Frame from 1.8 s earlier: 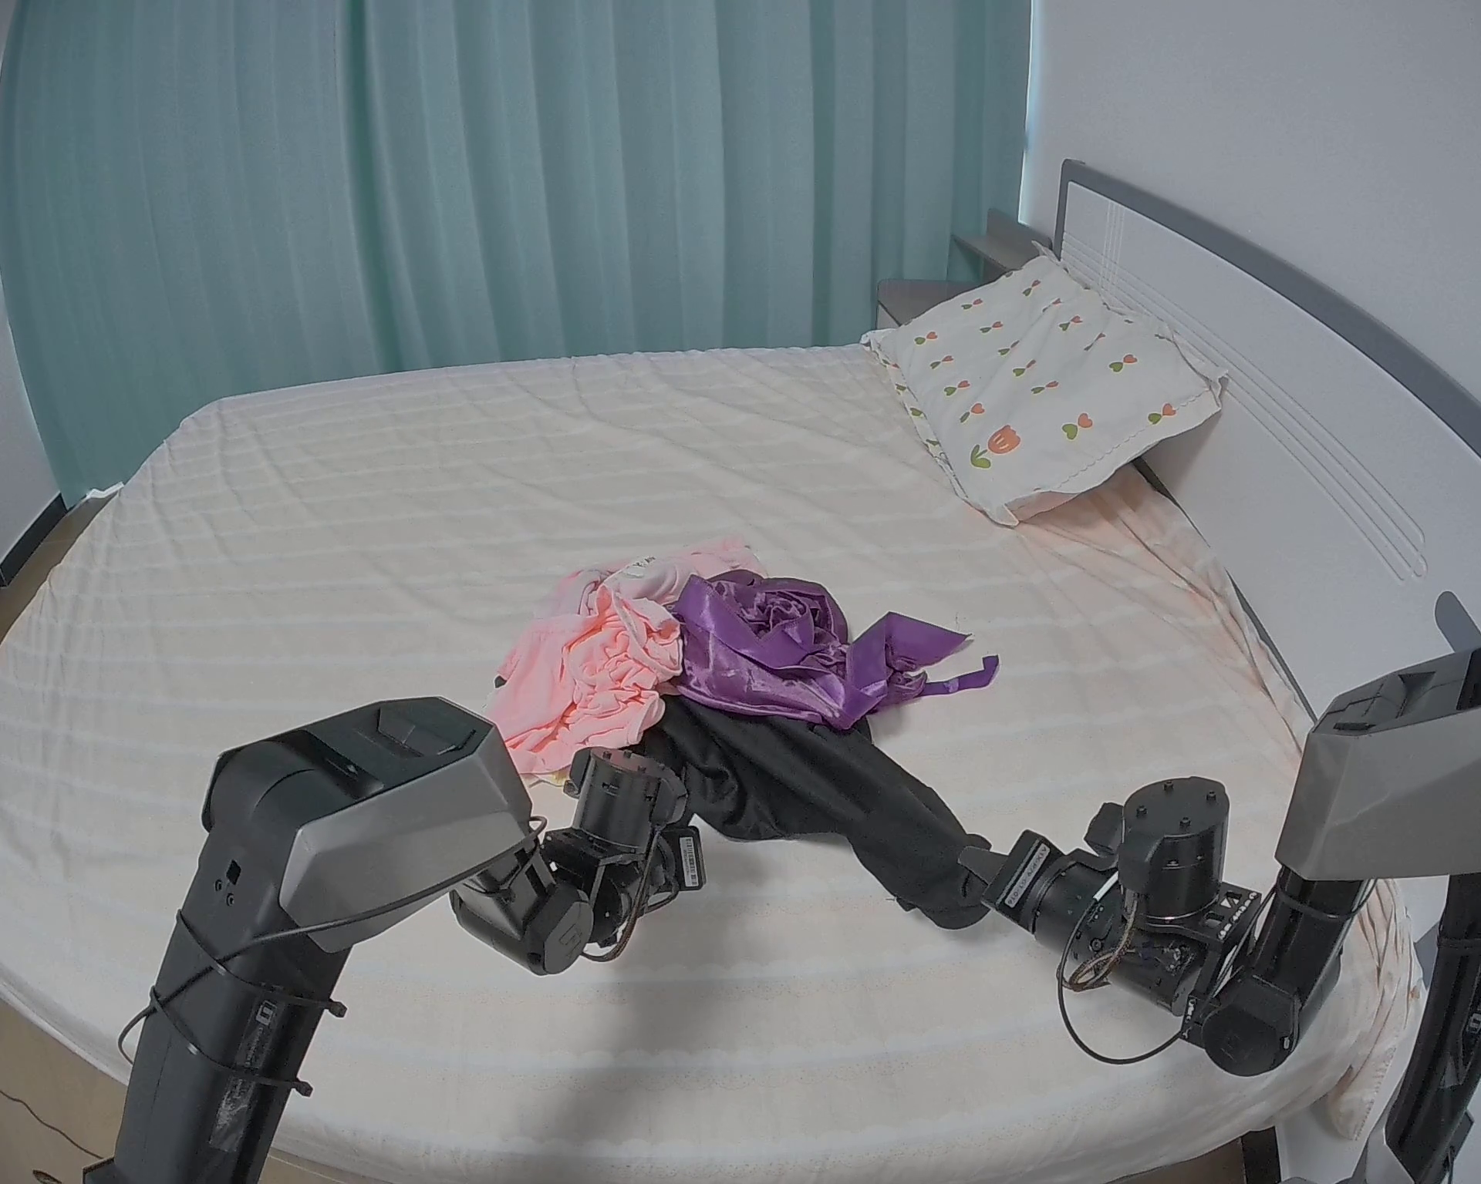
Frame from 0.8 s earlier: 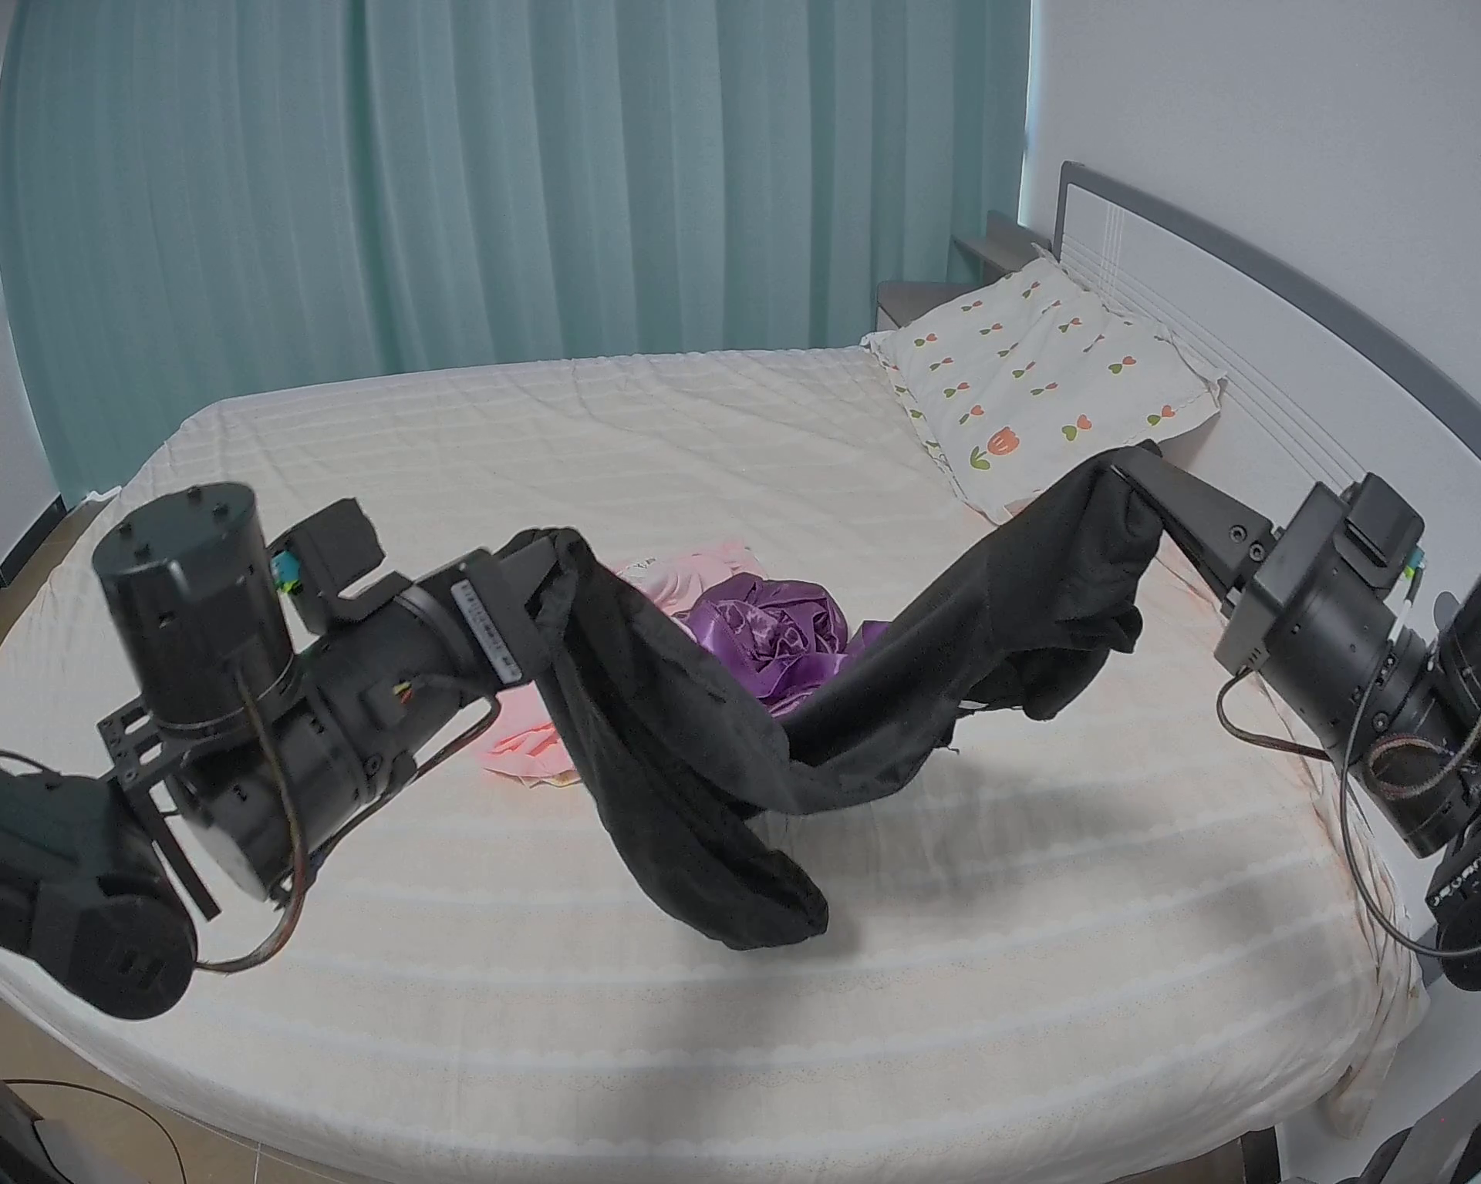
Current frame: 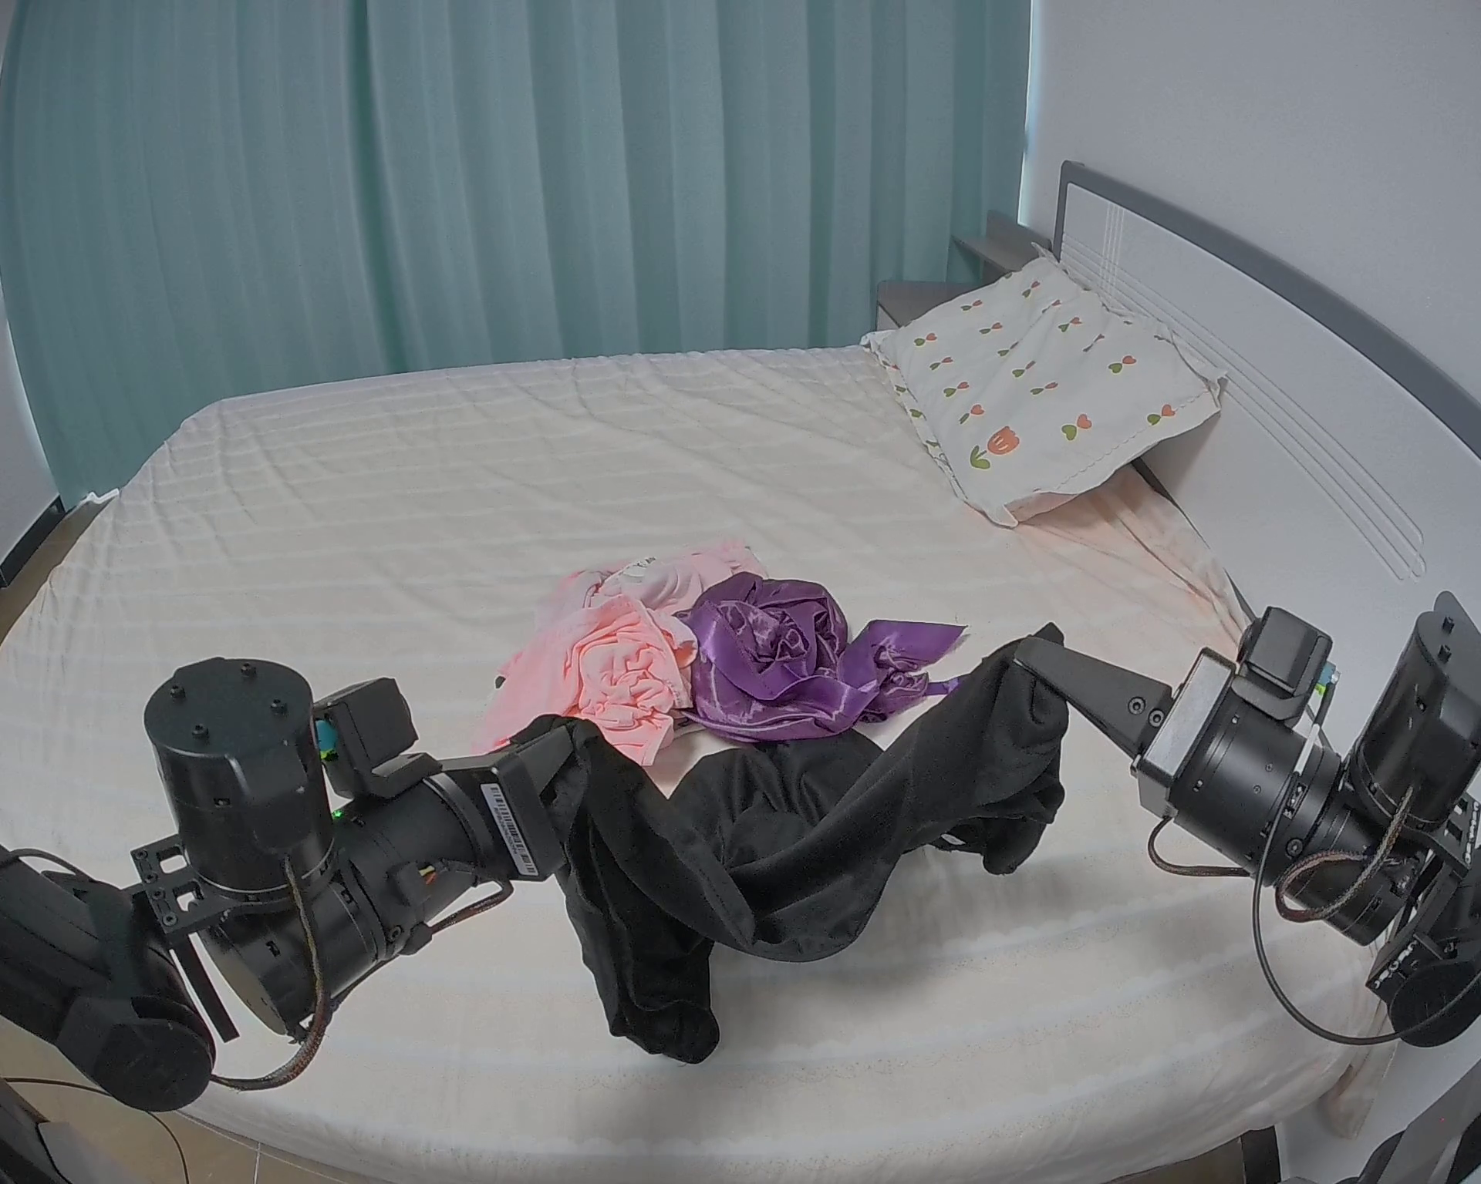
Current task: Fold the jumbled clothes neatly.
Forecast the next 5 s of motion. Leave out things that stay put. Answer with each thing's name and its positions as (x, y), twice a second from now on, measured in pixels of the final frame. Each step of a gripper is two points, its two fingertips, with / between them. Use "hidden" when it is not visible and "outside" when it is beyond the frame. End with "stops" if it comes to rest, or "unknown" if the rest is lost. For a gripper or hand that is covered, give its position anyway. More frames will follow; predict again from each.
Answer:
black T-shirt: (791, 832) (788, 827) (784, 822) (787, 815) (796, 814) (801, 827) (809, 843) (815, 858) (815, 872) (819, 893) (835, 877)
robot's left gripper: (556, 741)/(565, 740) (558, 776)/(566, 776) (565, 774)/(573, 774) (567, 780)/(576, 780) (551, 762)/(560, 761) (542, 755)/(551, 754) (533, 759)/(542, 757) (527, 761)/(535, 759) (516, 780)/(525, 778) (511, 786)/(519, 784) (520, 824)/(528, 823)
robot's right gripper: (1028, 647)/(1030, 650) (1013, 686)/(1015, 689) (950, 736)/(953, 739) (952, 718)/(955, 720) (945, 704)/(949, 706) (939, 697)/(942, 699) (933, 699)/(936, 701) (914, 718)/(917, 720) (923, 720)/(926, 722) (986, 747)/(989, 749) (1104, 811)/(1105, 812)

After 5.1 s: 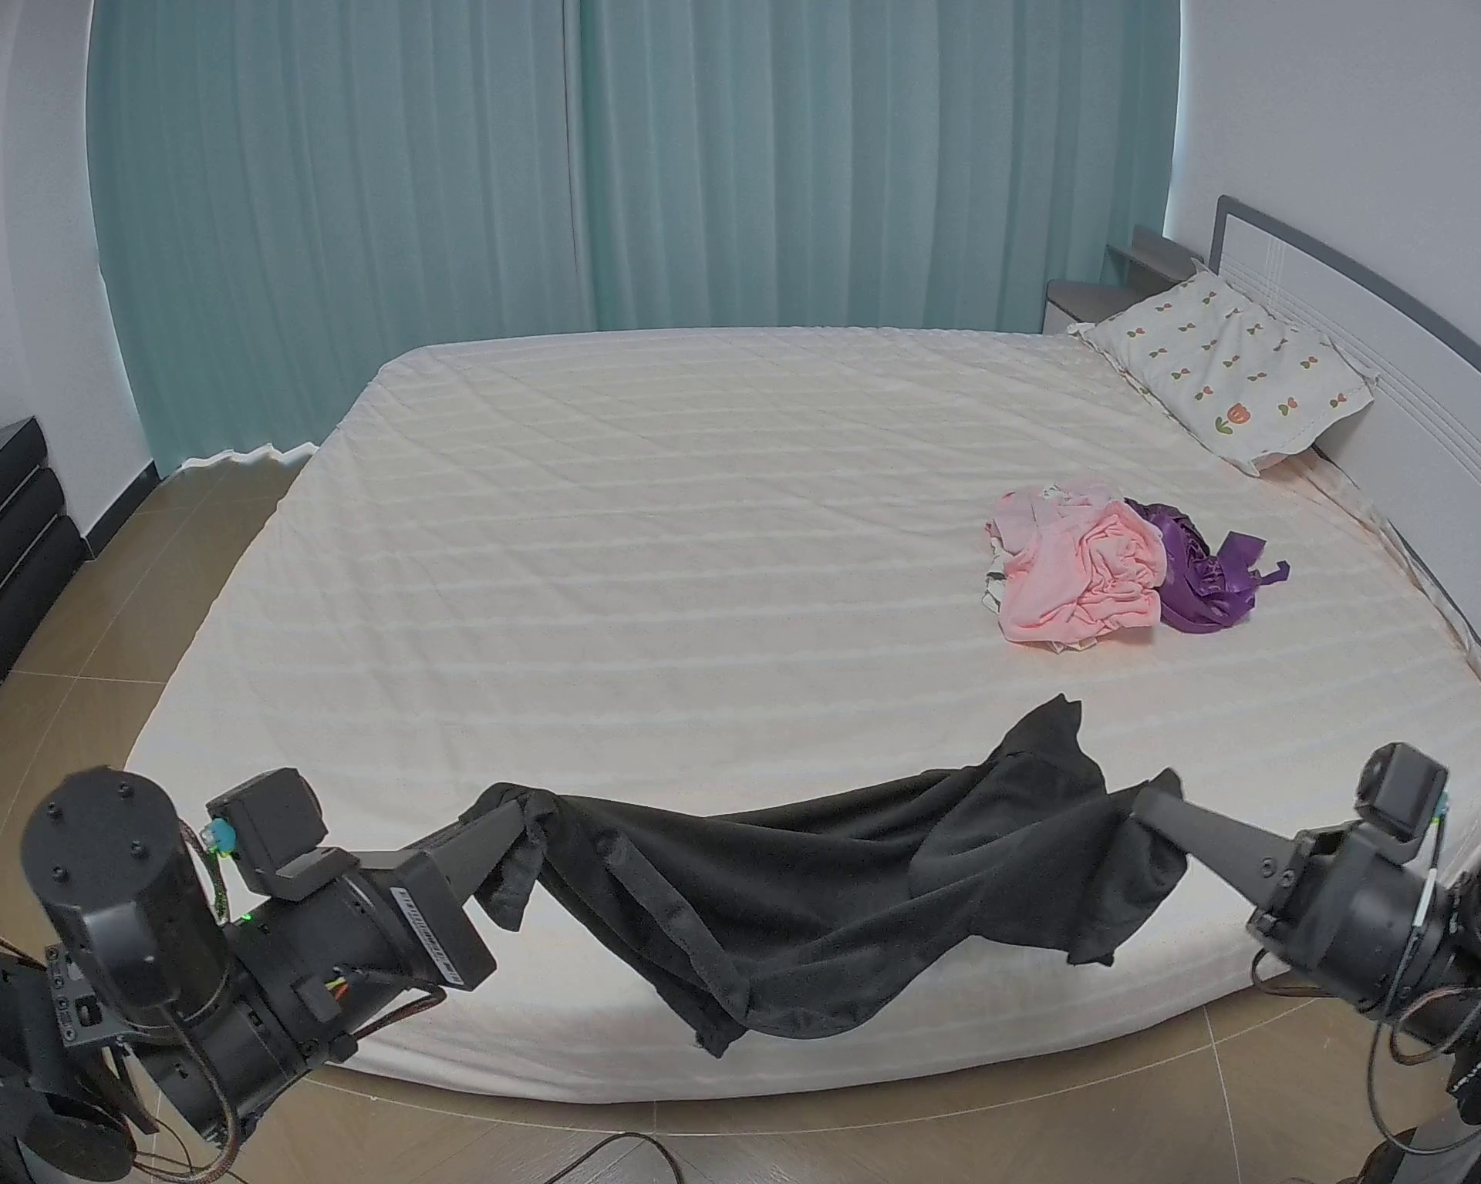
black T-shirt: (838, 874) (926, 798) (879, 786) (848, 767) (824, 828) (814, 890) (808, 948) (805, 971) (805, 971) (809, 959) (816, 937)
robot's left gripper: (509, 817)/(518, 816) (419, 665)/(425, 661) (429, 621)/(436, 616) (483, 621)/(491, 617) (483, 654)/(490, 650) (517, 671)/(524, 667) (483, 739)/(580, 687) (440, 745)/(530, 690) (402, 847)/(489, 793) (411, 894)/(493, 838) (425, 903)/(505, 847)
robot's right gripper: (1143, 800)/(1144, 801) (1386, 344)/(1380, 352) (1145, 285)/(1146, 291) (1077, 337)/(1079, 342) (1036, 361)/(1038, 366) (1001, 470)/(1004, 475) (949, 558)/(994, 604) (976, 701)/(1048, 750) (984, 798)/(1062, 830) (1020, 818)/(1026, 820) (1050, 641)/(1055, 643)

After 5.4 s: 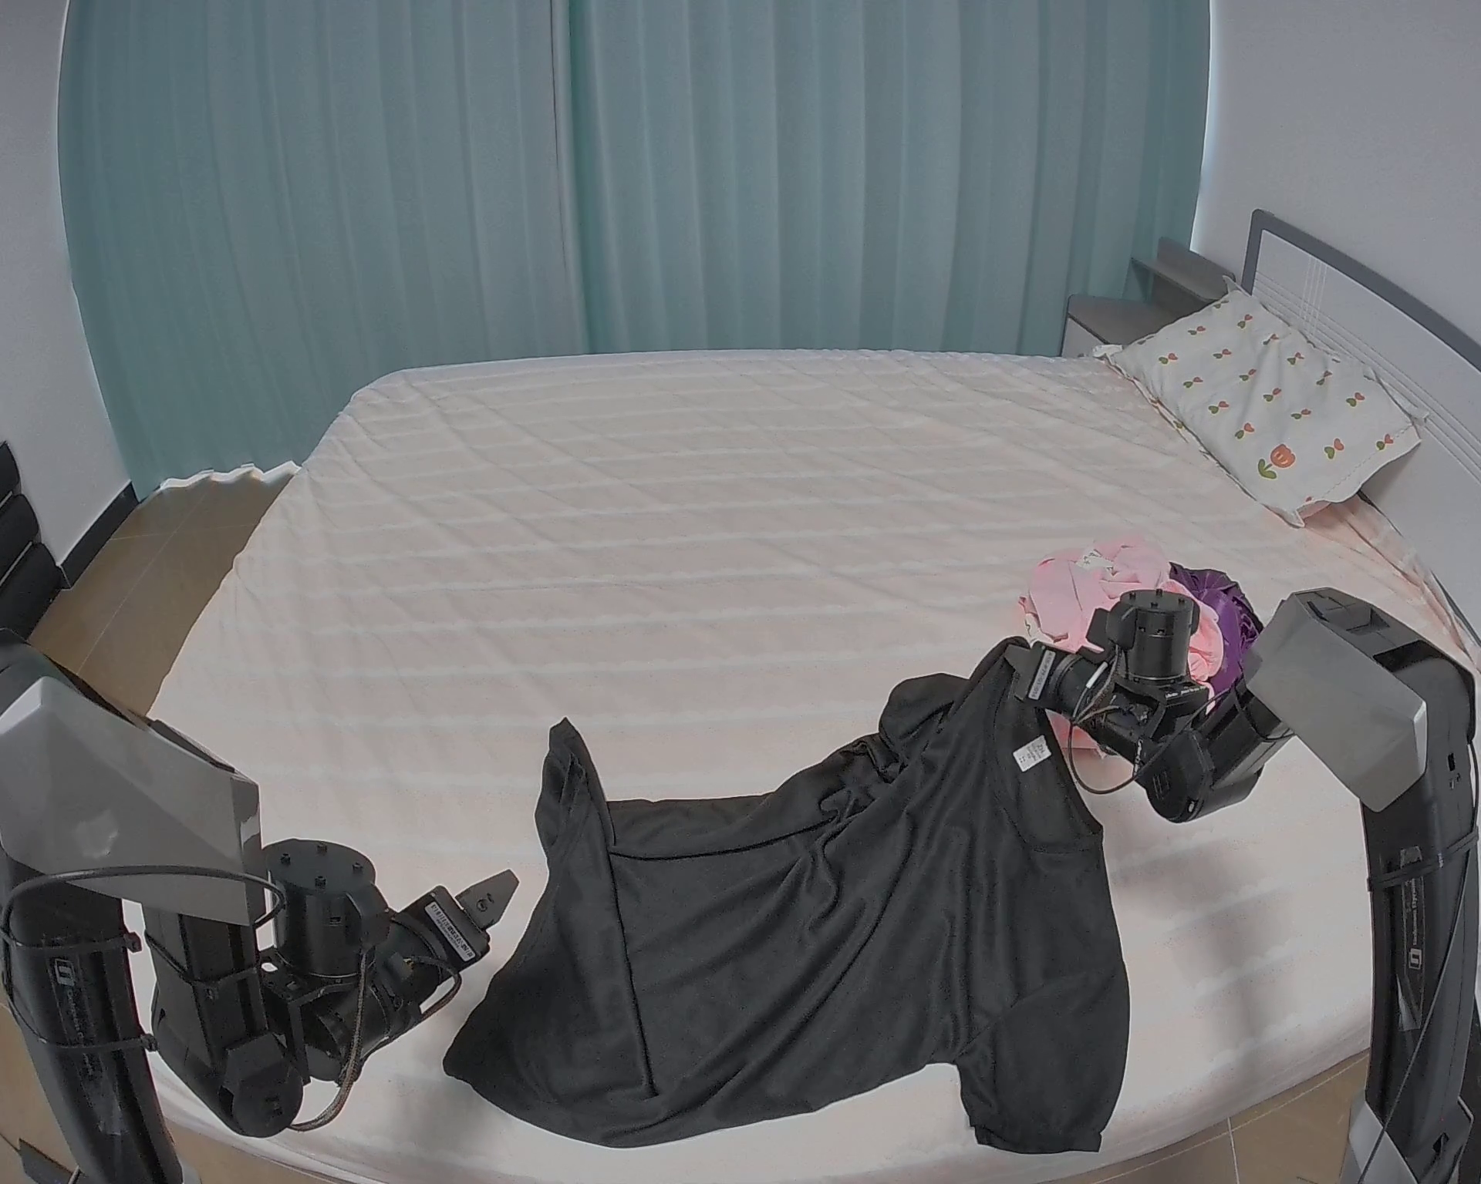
black T-shirt: (822, 920) (822, 925) (822, 911) (807, 888) (771, 883) (763, 891) stops
robot's left gripper: (430, 931)/(511, 879) (437, 979)/(525, 938) (441, 985)/(529, 943) (447, 988)/(531, 941) (443, 983)/(527, 935) (380, 1007)/(474, 976) (379, 1026)/(477, 1005) (366, 1035)/(467, 1017) (374, 1032)/(477, 1021) (388, 1018)/(490, 1004) (372, 1018)/(473, 1004)
robot's right gripper: (1014, 649)/(1041, 657) (1053, 703)/(1122, 737) (1096, 736)/(1154, 792) (1078, 763)/(1139, 818) (1050, 778)/(1115, 829) (1043, 800)/(1110, 848) (1037, 816)/(1106, 862) stops

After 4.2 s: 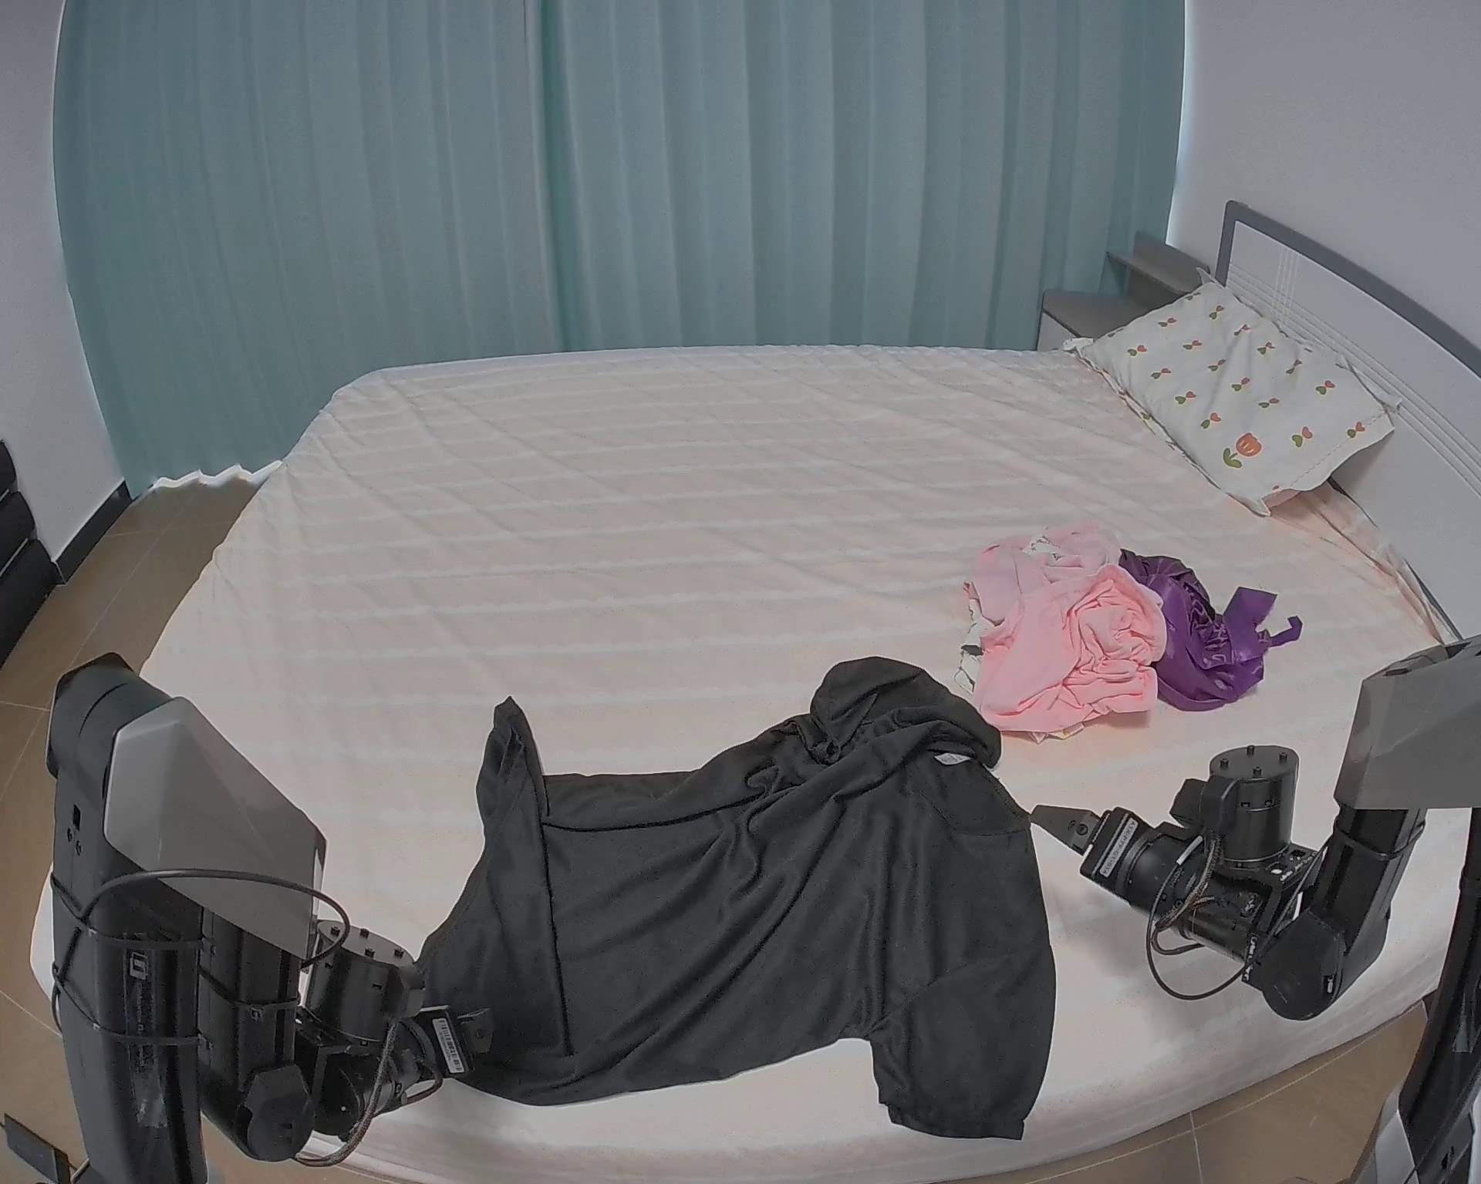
black T-shirt: (757, 897) (757, 897) (757, 897) (741, 906) (727, 913) (724, 915) (724, 916) (724, 916) (743, 918) (755, 918) (757, 918)
robot's left gripper: (381, 1029)/(484, 1018) (366, 1026)/(468, 1013) (394, 1024)/(446, 1018) (376, 1087)/(382, 1087) (362, 1128)/(369, 1128) (332, 1112)/(428, 1113) (313, 1002)/(418, 973) (314, 987)/(417, 955) (318, 994)/(421, 964) (334, 1016)/(442, 993) (337, 1018)/(448, 1002)
robot's right gripper: (1039, 811)/(1106, 857) (1039, 813)/(1107, 859) (1039, 813)/(1106, 859) (1042, 824)/(1110, 868) (1040, 858)/(1112, 897) (1021, 902)/(1096, 934) (991, 970)/(1074, 985) (968, 972)/(1045, 984) (1085, 1002)/(1090, 1002) (1133, 995)/(1137, 995) (1106, 932)/(1181, 953)

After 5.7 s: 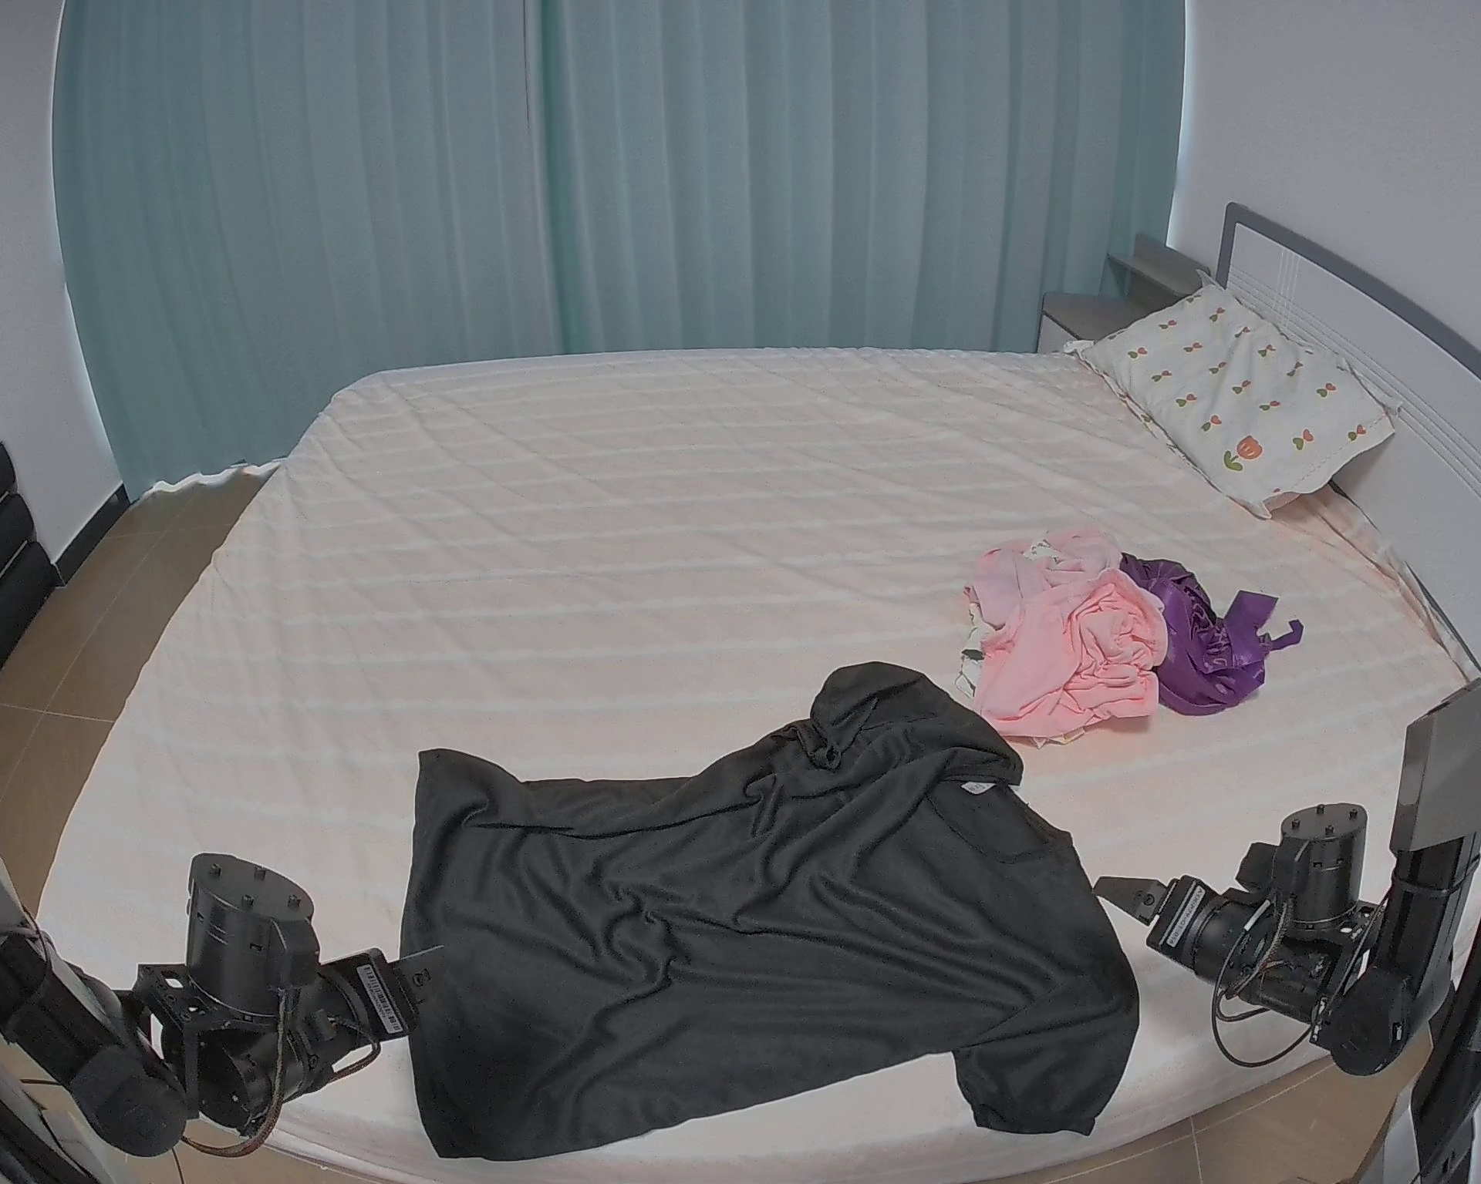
black T-shirt: (759, 925) (757, 978) (757, 999) (757, 999) (757, 999) (757, 997) (755, 990) (753, 982) stops
robot's left gripper: (336, 986)/(442, 957) (334, 989)/(440, 960) (331, 924)/(430, 878) (364, 876)/(445, 824) (382, 858)/(455, 810) (409, 829)/(418, 821) (371, 773)/(375, 769) (335, 779)/(338, 775) (336, 792)/(339, 787) stops
robot's right gripper: (1103, 882)/(1168, 926) (1100, 883)/(1166, 926) (1096, 885)/(1163, 928) (1091, 891)/(1160, 932) (1081, 899)/(1151, 938) (1062, 891)/(1133, 927) (959, 726)/(1030, 772) (853, 722)/(931, 766) (857, 733)/(939, 763) (877, 740)/(955, 761) (887, 753)/(959, 772)

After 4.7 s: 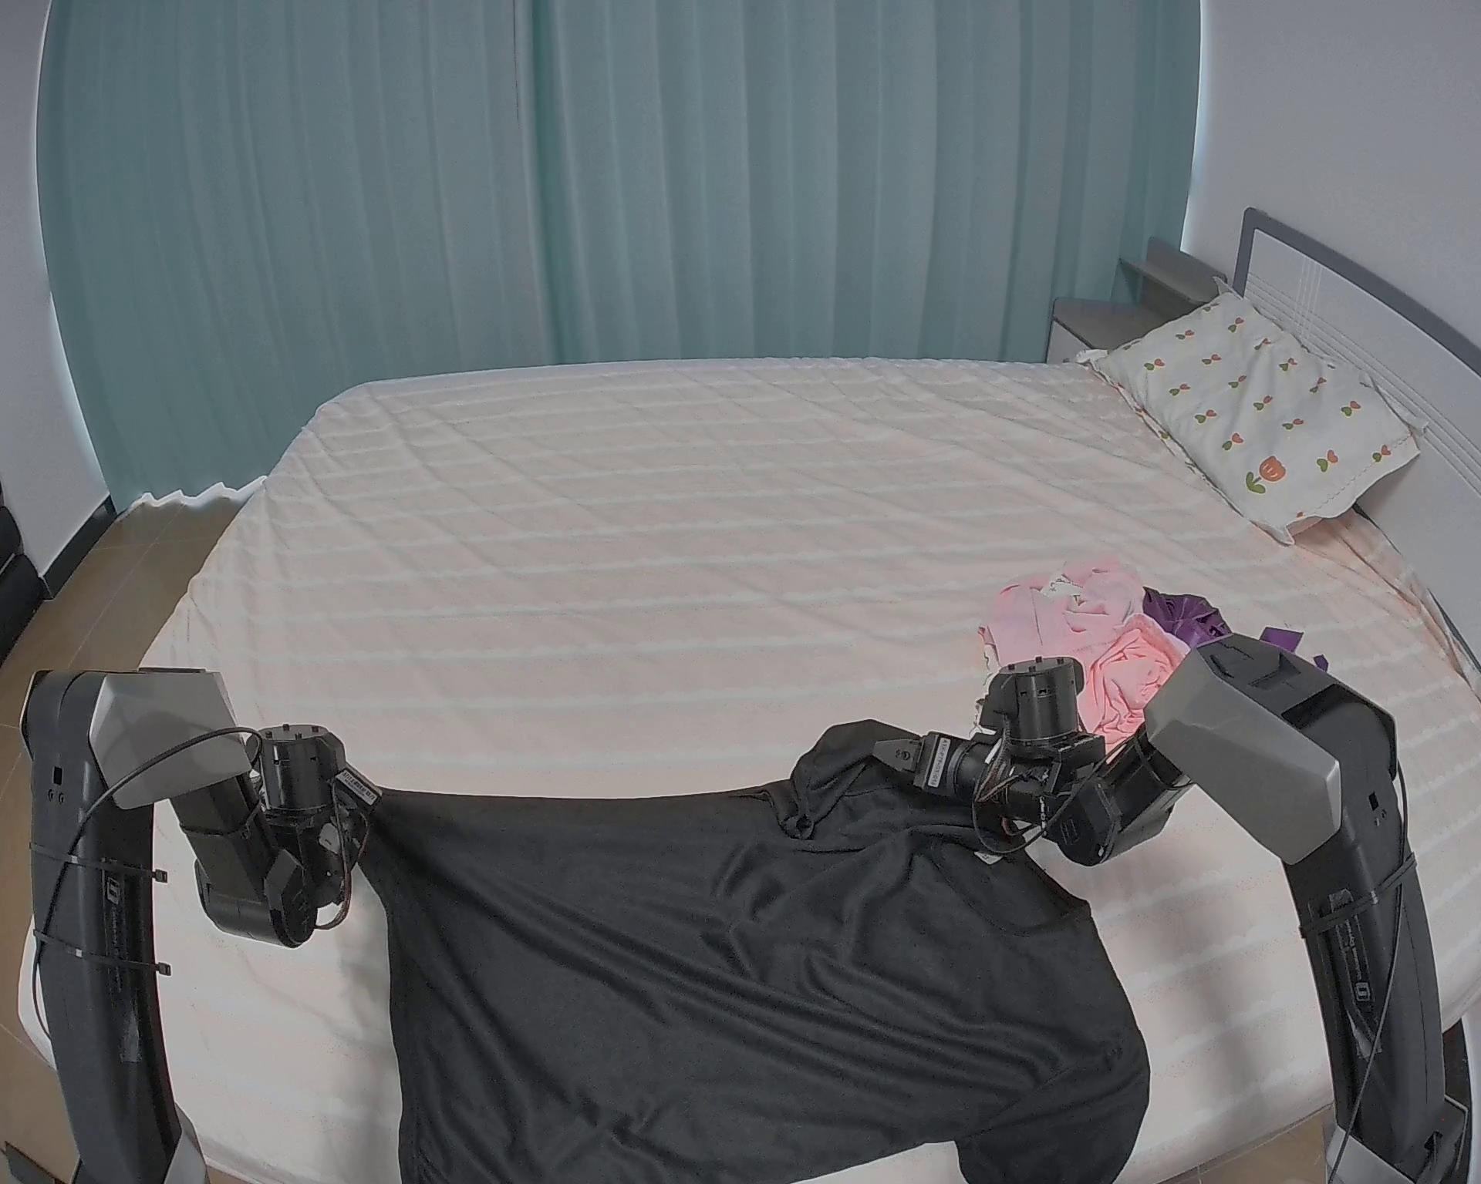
black T-shirt: (752, 978) (752, 978) (748, 950) (742, 925) (738, 912) (735, 907) (734, 920) stops
robot's left gripper: (339, 796)/(341, 792) (338, 800)/(341, 797) (341, 783)/(344, 780) (343, 695)/(347, 692) (363, 679)/(366, 676) (373, 694)/(387, 684) (333, 722)/(401, 677) (330, 811)/(399, 757) (360, 835)/(427, 771) (360, 846)/(428, 786) (363, 857)/(432, 799)
robot's right gripper: (882, 746)/(959, 766) (915, 759)/(934, 765) (961, 660)/(965, 663) (991, 647)/(995, 650) (1011, 634)/(1015, 637) (992, 669)/(999, 674) (989, 641)/(1050, 684) (925, 623)/(988, 671) (843, 661)/(911, 710) (837, 676)/(905, 725) (820, 717)/(892, 763)

